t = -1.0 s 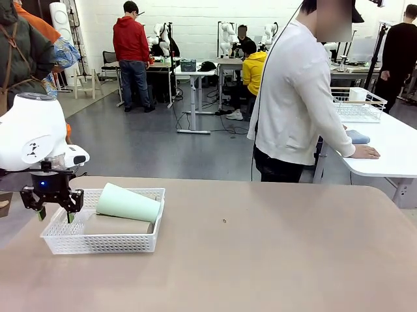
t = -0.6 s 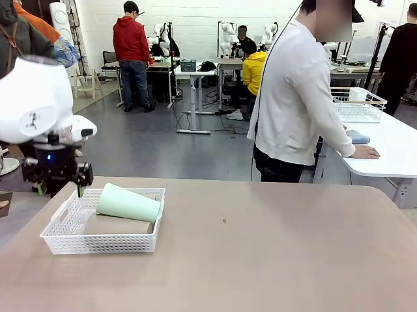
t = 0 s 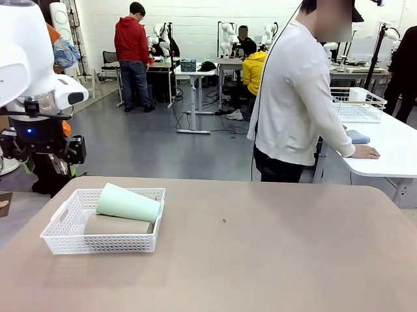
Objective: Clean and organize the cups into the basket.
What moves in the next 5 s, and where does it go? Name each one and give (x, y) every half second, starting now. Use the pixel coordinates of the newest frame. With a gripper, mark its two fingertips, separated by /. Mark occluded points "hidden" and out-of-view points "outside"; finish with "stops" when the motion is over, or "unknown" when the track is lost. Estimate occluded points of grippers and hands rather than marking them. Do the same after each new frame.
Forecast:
robot's left gripper: (71, 172)/(33, 169) (74, 168)/(37, 165) (9, 134)/outside outside outside outside outside outside outside outside outside

